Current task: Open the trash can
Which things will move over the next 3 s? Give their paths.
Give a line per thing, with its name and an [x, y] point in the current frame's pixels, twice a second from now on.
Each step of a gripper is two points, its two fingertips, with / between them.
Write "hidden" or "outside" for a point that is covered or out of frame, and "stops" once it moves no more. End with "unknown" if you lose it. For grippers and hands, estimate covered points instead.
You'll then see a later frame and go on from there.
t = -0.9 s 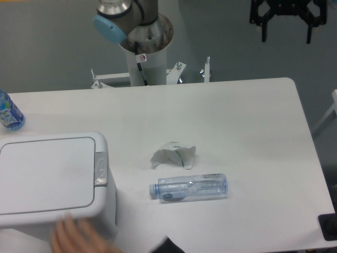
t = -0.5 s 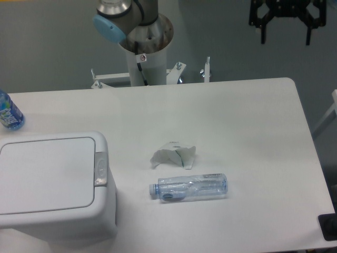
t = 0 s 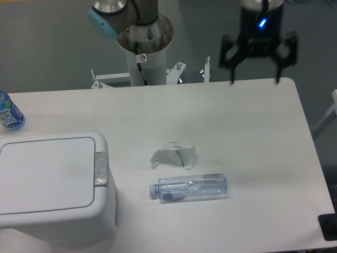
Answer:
white trash can lid: [46, 176] [46, 176] [46, 176] [42, 175] [24, 174] [7, 173] [3, 173]
gripper: [280, 79]/[239, 81] [210, 132]/[171, 133] [173, 166]/[133, 167] [152, 174]/[111, 174] [148, 179]/[108, 178] [146, 179]/[105, 178] [214, 158]/[170, 163]

